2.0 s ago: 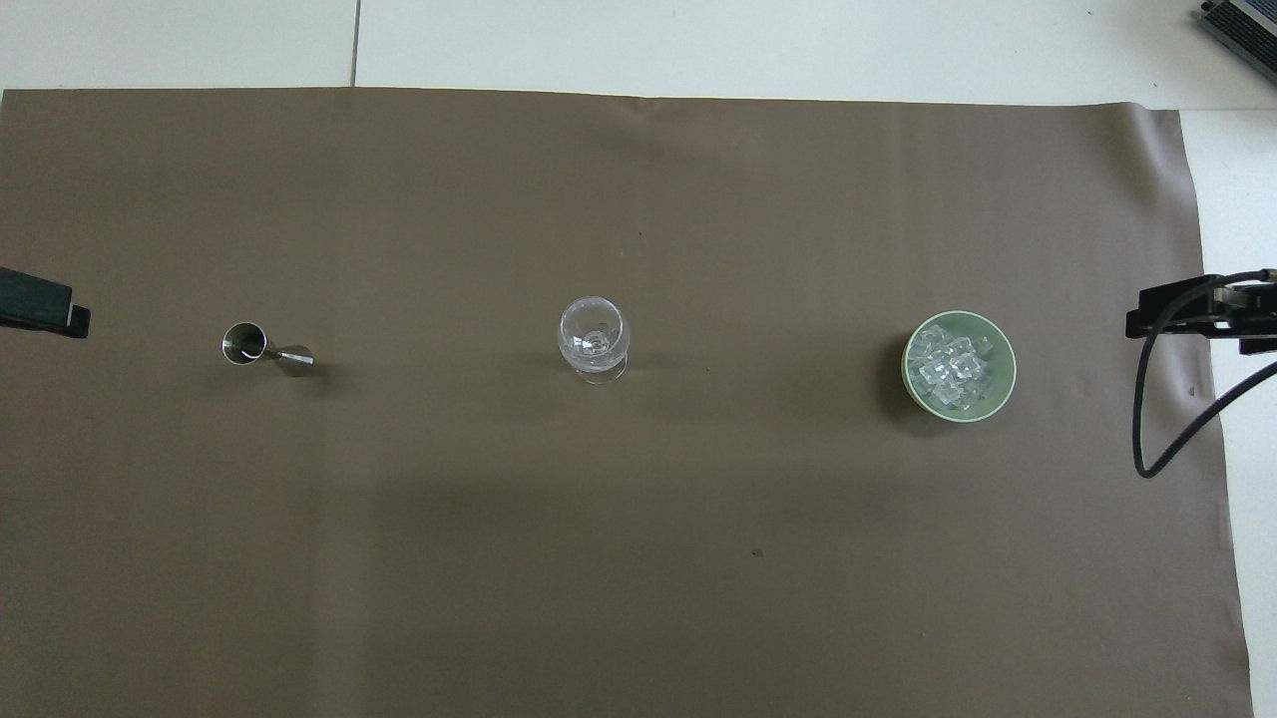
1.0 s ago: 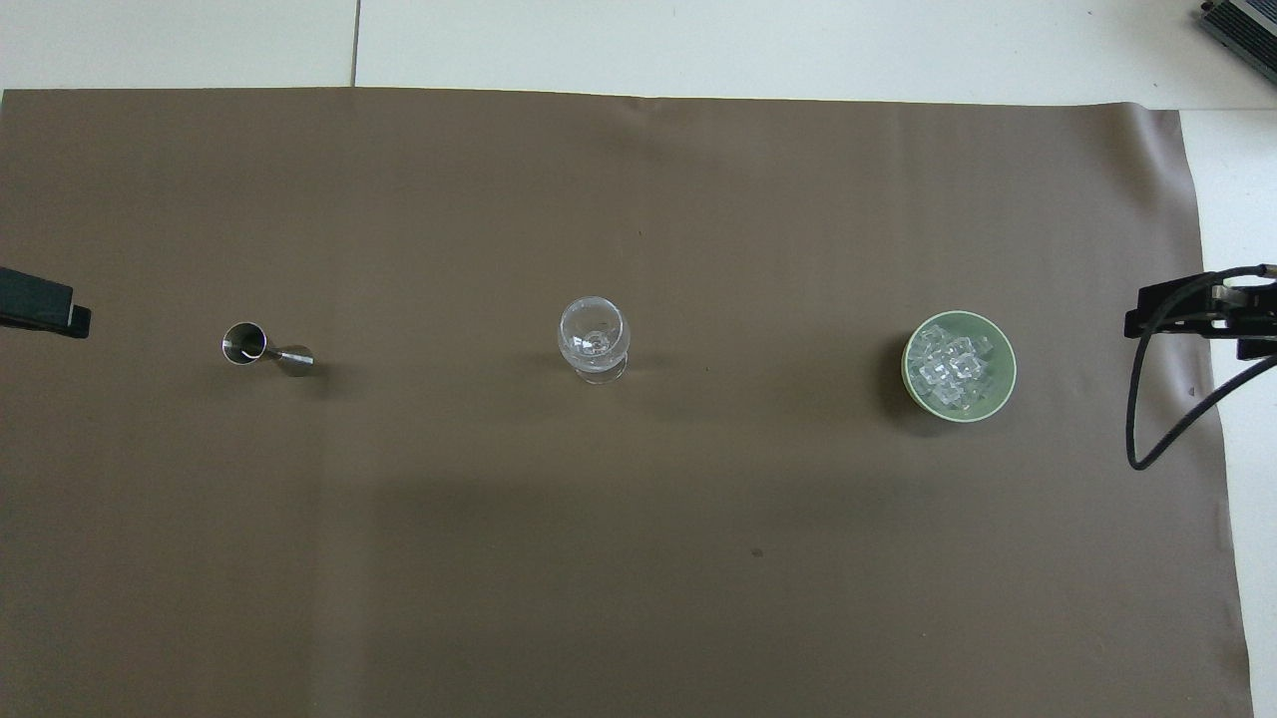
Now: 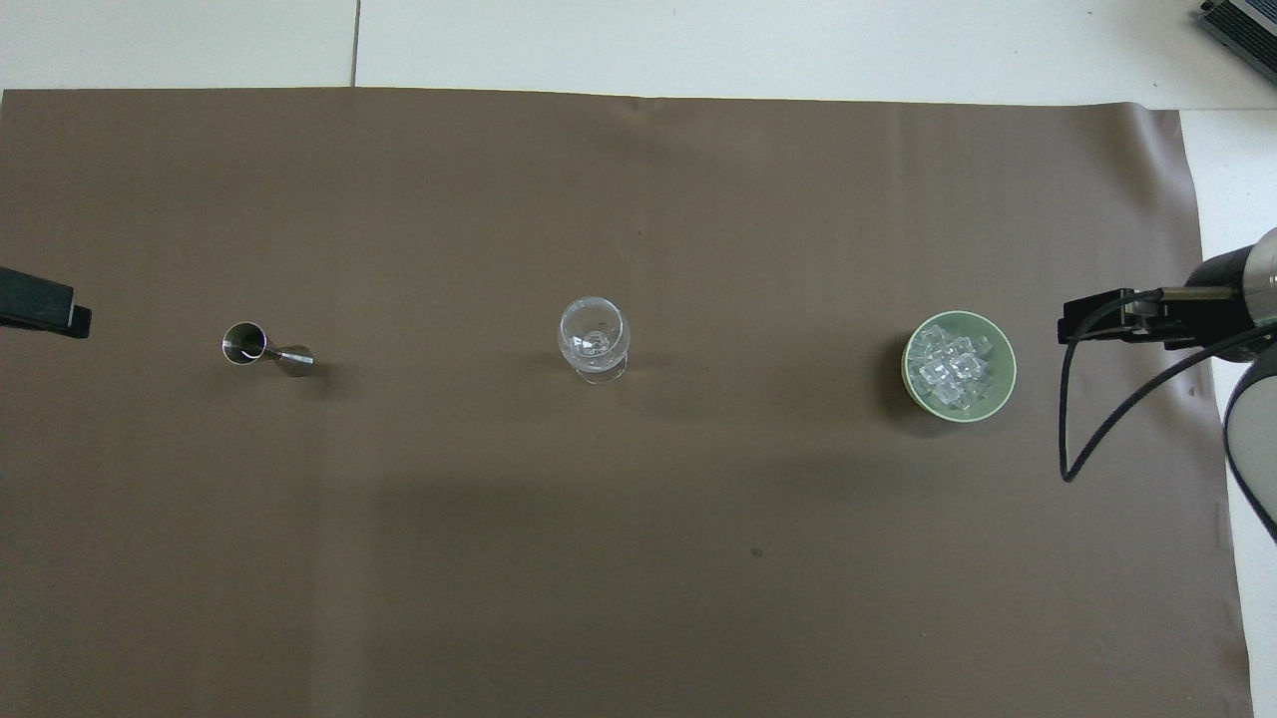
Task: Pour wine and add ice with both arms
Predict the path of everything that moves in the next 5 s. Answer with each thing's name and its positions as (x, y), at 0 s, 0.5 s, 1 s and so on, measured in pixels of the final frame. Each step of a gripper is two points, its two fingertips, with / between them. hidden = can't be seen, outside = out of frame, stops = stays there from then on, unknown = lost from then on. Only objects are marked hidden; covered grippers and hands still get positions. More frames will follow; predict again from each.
robot's right gripper: (1166, 336)/(1066, 331) (1165, 335)/(1066, 334) (1185, 339)/(1083, 334) (1198, 345)/(1094, 329) stops

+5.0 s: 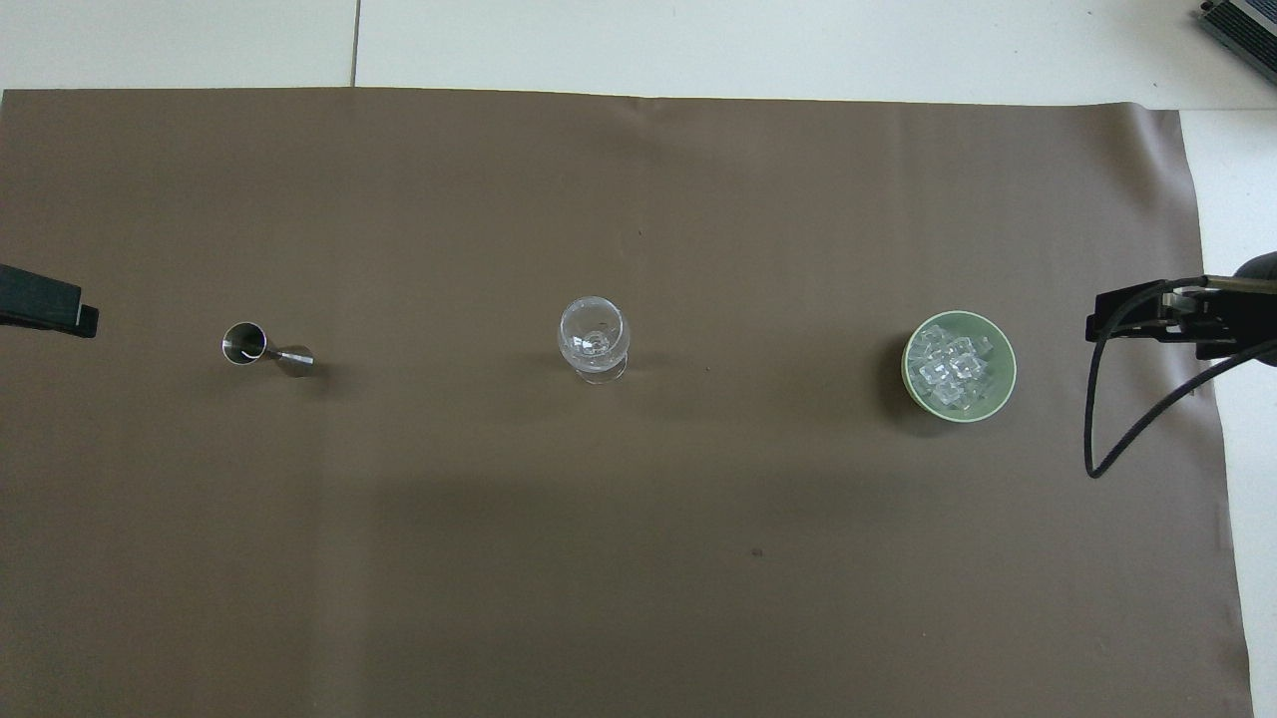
robot's left gripper: (84, 322)/outside (96, 300)/outside (121, 267)/(25, 279) (125, 242)/(51, 284) (108, 244)/(80, 319) (137, 249)/(145, 331) (137, 260)/(149, 340) (93, 271)/(111, 350) (134, 273)/(145, 355) (143, 299)/(151, 377) (174, 306)/(182, 380)

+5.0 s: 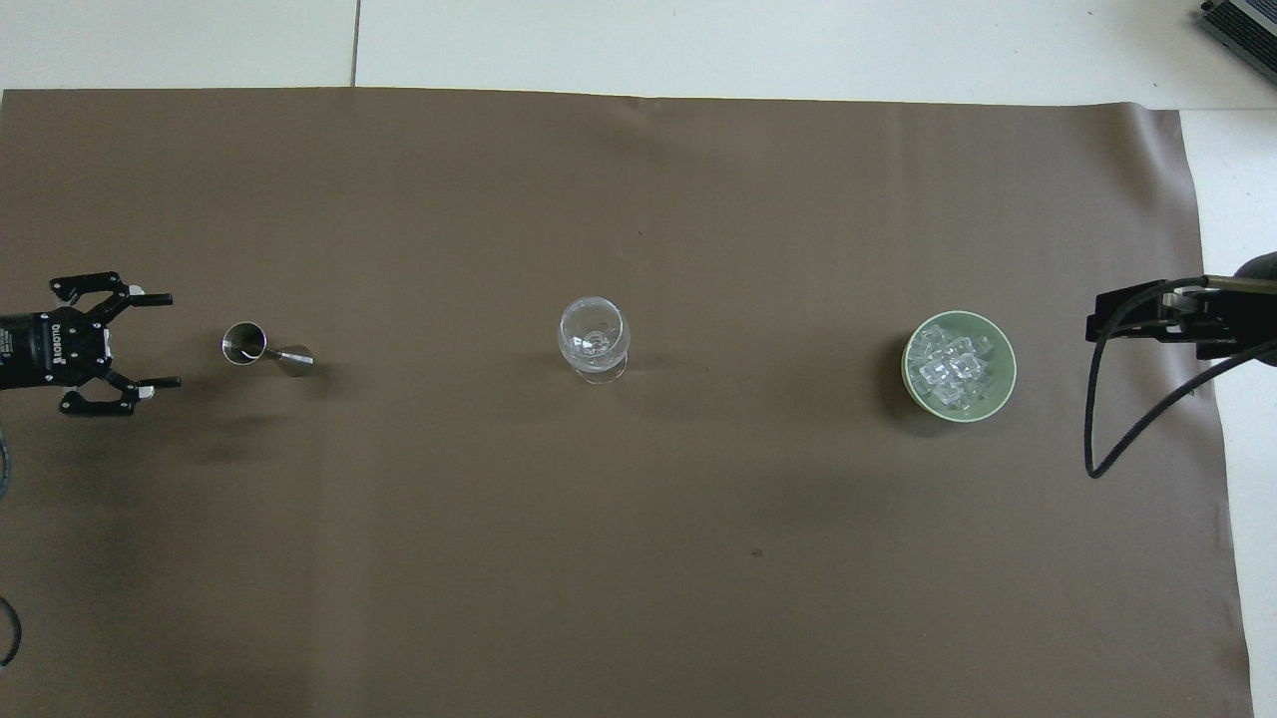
robot's left gripper: (170, 302)/(178, 377) (205, 335)/(214, 406) (226, 336)/(238, 404) (250, 338)/(263, 402) (259, 327)/(274, 389) (265, 330)/(281, 391) (269, 331)/(287, 389) (272, 329)/(288, 381) (273, 331)/(289, 378) (280, 339)/(289, 366) (281, 343)/(286, 358)

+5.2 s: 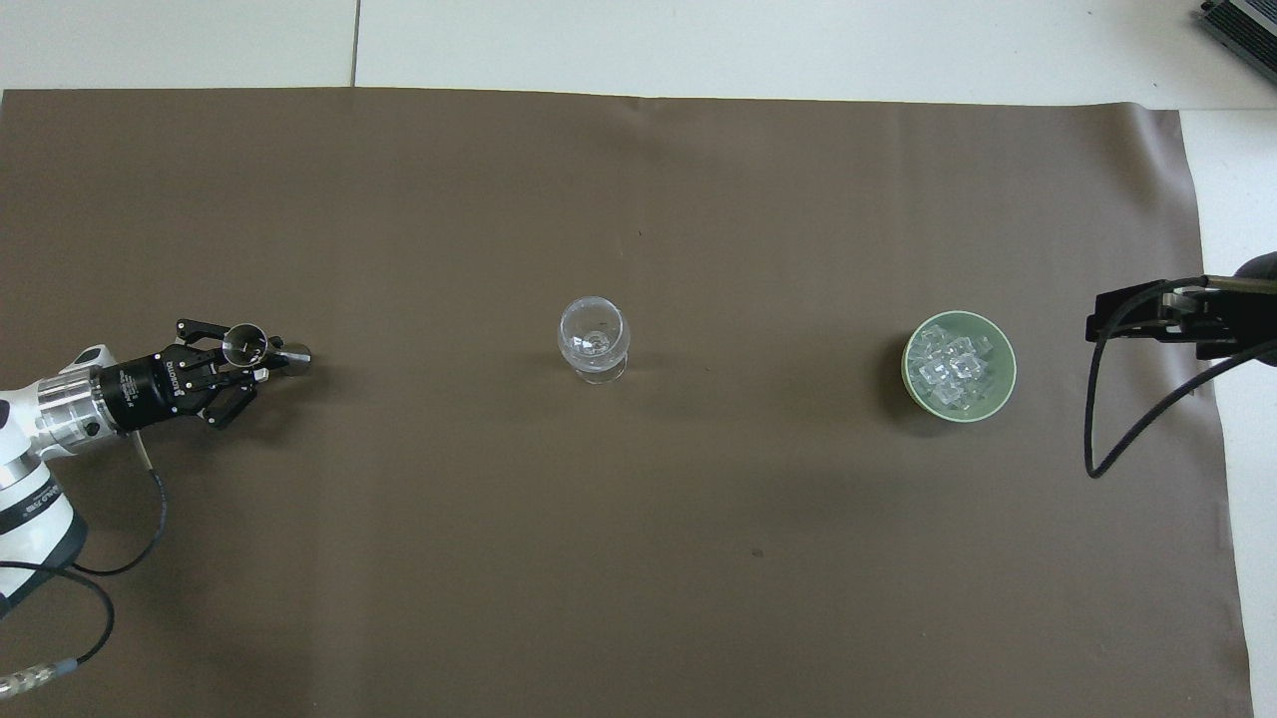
steel jigger: (265, 351) (255, 325) (267, 297) (300, 272) (351, 262) (423, 258) (499, 266) (534, 288) (558, 299) (551, 291) (546, 286)
robot's left gripper: (280, 341)/(285, 356) (269, 319)/(274, 334) (284, 286)/(289, 303) (316, 264)/(322, 282) (363, 254)/(369, 273) (430, 248)/(436, 267) (500, 262)/(507, 280) (523, 277)/(529, 296) (539, 279)/(544, 298) (532, 266)/(536, 286) (530, 260)/(533, 278)

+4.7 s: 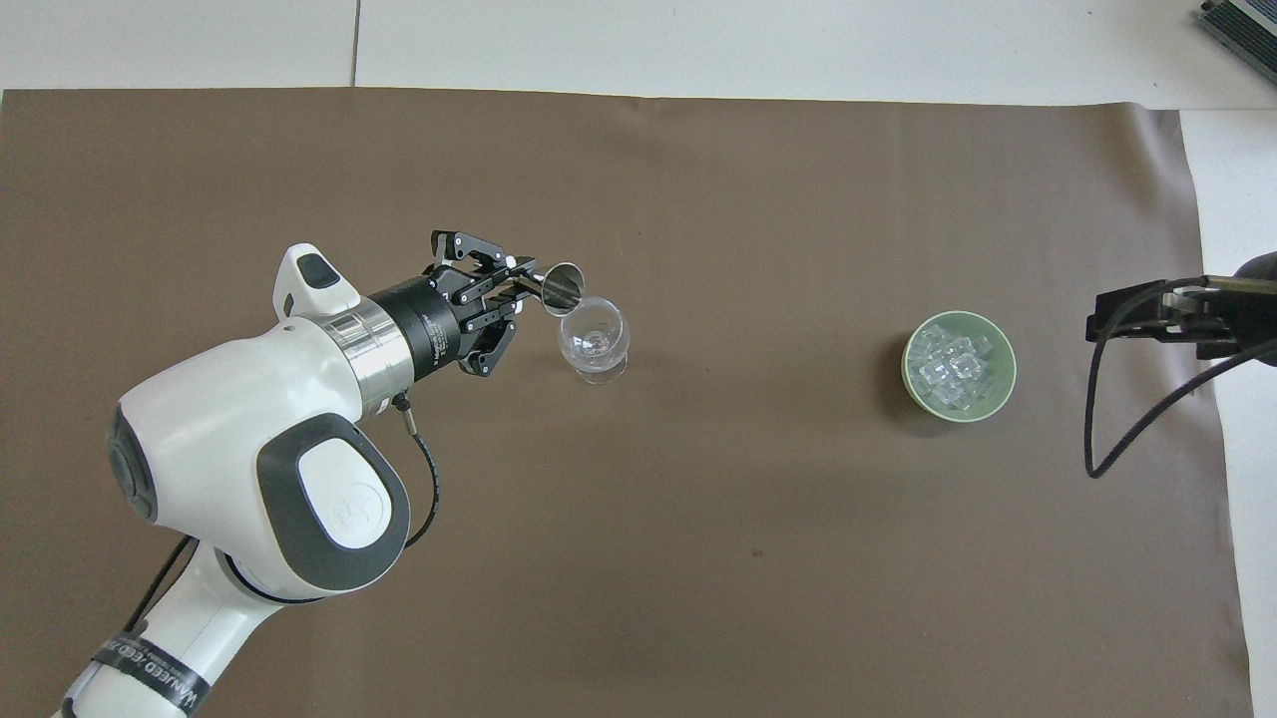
robot's left gripper: (527, 260)/(530, 279) (530, 260)/(532, 279) (528, 256)/(530, 274) (531, 256)/(531, 273) (527, 251)/(526, 268) (529, 249)/(526, 265) (549, 253)/(542, 267) (559, 255)/(549, 266) (558, 255)/(547, 264) (551, 251)/(540, 260) (536, 243)/(527, 255)

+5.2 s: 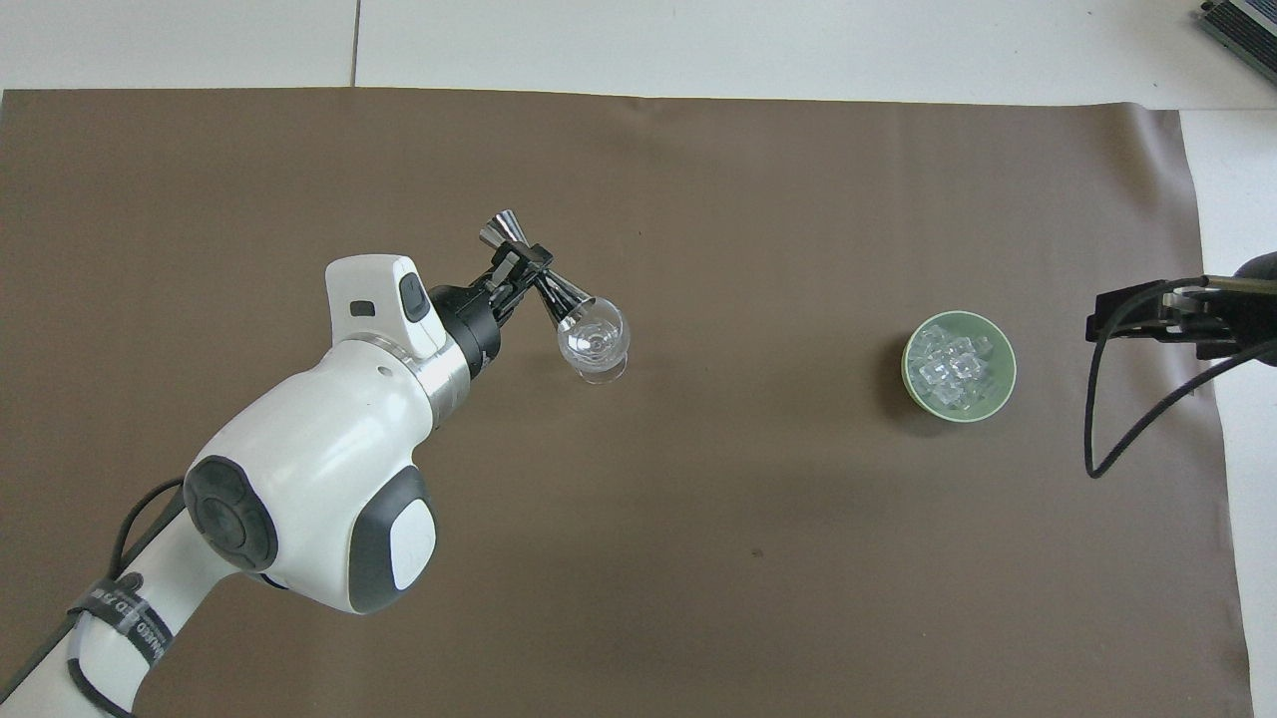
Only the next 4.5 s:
steel jigger: (537, 269) (494, 255) (413, 236) (327, 264) (259, 307) (195, 303) (147, 295) (143, 289) (141, 289) (158, 300)
robot's left gripper: (542, 252)/(534, 265) (491, 231)/(484, 247) (415, 209)/(407, 226) (328, 237)/(321, 254) (258, 287)/(255, 306) (202, 293)/(203, 313) (163, 291)/(168, 310) (162, 283)/(168, 300) (166, 289)/(174, 302) (182, 297)/(190, 310)
robot's right gripper: (1199, 345)/(1095, 329) (1199, 345)/(1095, 329) (1193, 345)/(1089, 329) (1168, 344)/(1065, 335) (1095, 338)/(1008, 347) (1040, 336)/(965, 355) (1015, 336)/(945, 356) (1005, 346)/(945, 365) (993, 354)/(944, 370) (982, 358)/(952, 368)

